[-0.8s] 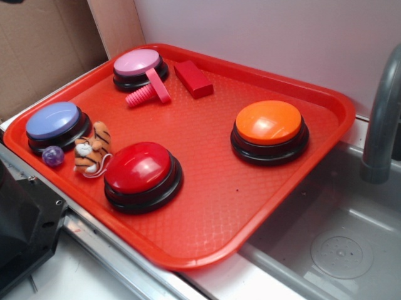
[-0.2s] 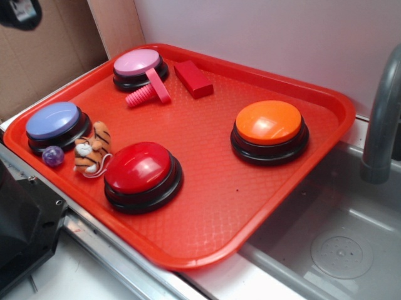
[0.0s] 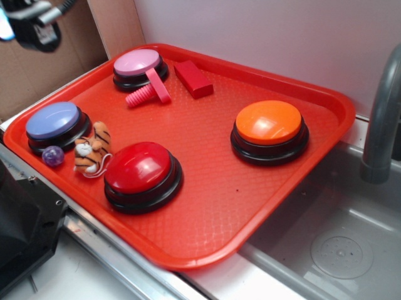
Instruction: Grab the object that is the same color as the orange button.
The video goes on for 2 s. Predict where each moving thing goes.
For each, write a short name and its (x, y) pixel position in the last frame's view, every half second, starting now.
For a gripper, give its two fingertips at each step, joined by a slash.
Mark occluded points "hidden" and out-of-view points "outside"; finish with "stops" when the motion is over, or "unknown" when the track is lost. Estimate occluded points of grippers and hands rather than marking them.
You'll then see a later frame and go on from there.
purple marble: (53, 156) (53, 156) (52, 156) (58, 154) (63, 153)
robot's right gripper: (12, 38)/(48, 44) (52, 96)/(98, 99) (67, 137)/(115, 135) (83, 151)/(121, 145) (93, 151)/(114, 148)

